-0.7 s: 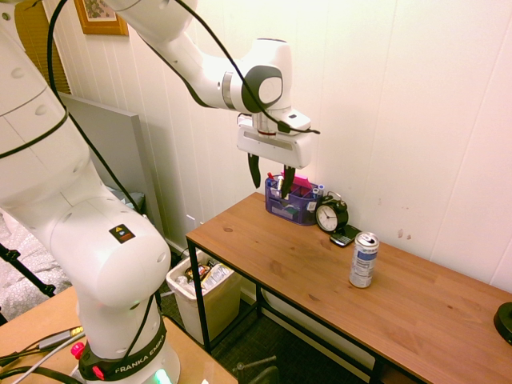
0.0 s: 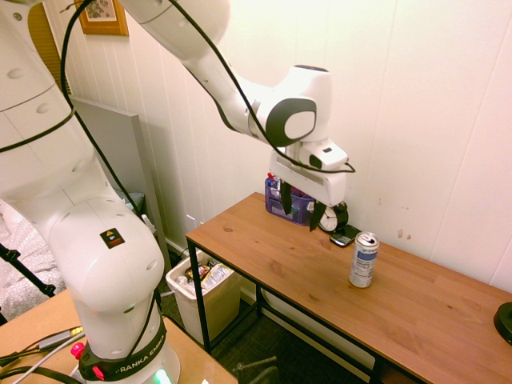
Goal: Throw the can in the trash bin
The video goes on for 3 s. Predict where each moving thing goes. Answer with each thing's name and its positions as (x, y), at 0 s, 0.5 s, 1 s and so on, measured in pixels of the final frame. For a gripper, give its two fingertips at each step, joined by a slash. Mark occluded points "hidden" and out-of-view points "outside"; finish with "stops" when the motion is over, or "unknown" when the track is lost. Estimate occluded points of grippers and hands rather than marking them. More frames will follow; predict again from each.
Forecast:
silver and blue can: (364, 260) (364, 260) (364, 260) (361, 255) (357, 249) (301, 190) (213, 166)
gripper: (316, 229)/(293, 213) (358, 253)/(337, 235) (374, 251)/(353, 233) (369, 246)/(354, 233) (366, 238)/(353, 227) (292, 167)/(280, 162) (219, 150)/(207, 147)

